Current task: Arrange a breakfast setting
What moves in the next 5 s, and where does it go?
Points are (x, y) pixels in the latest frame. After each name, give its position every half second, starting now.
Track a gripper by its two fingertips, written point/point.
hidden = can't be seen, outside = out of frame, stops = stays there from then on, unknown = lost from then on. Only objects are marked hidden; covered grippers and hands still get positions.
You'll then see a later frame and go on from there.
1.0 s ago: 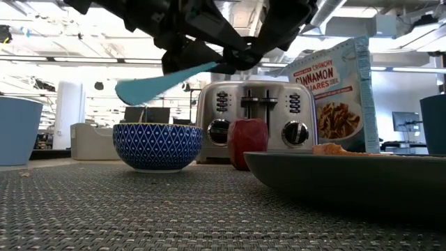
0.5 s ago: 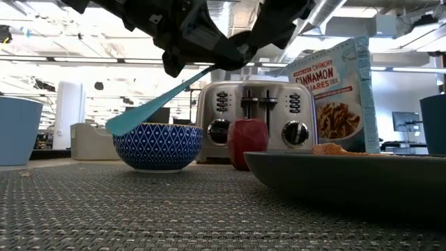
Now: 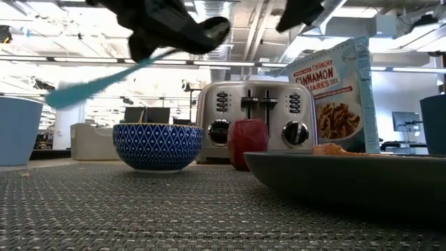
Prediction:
spoon with teal handle: (134, 69) (98, 101) (62, 134) (49, 154) (52, 166) (55, 168) stops
robot's left gripper: (210, 46)/(210, 46) (117, 70)/(117, 70) (92, 132)/(93, 132) (92, 158)/(92, 158) (87, 165)/(93, 161) (83, 162)/(92, 155) (92, 123)/(98, 114) (114, 27)/(111, 13) outside (116, 36)/(116, 36) (111, 45)/(111, 45)
robot's right gripper: (282, 21)/(277, 31) (287, 63)/(284, 67) (284, 69)/(281, 72) (286, 78)/(282, 80) (286, 78)/(282, 80) (286, 78)/(282, 80) (286, 78)/(282, 80) (273, 48)/(270, 53) outside (297, 18)/(297, 19) (324, 23)/(324, 24)

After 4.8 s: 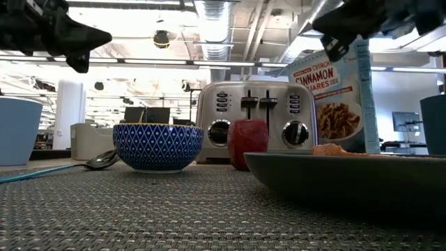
robot's left gripper: (111, 38)/(111, 38) (111, 47)/(111, 47) (111, 48)/(111, 48) (113, 64)/(113, 64) (112, 56)/(112, 56) stops
robot's right gripper: (314, 21)/(313, 23) (333, 40)/(332, 41) (351, 48)/(349, 50) (353, 59)/(351, 62) (353, 64)/(351, 67) stops

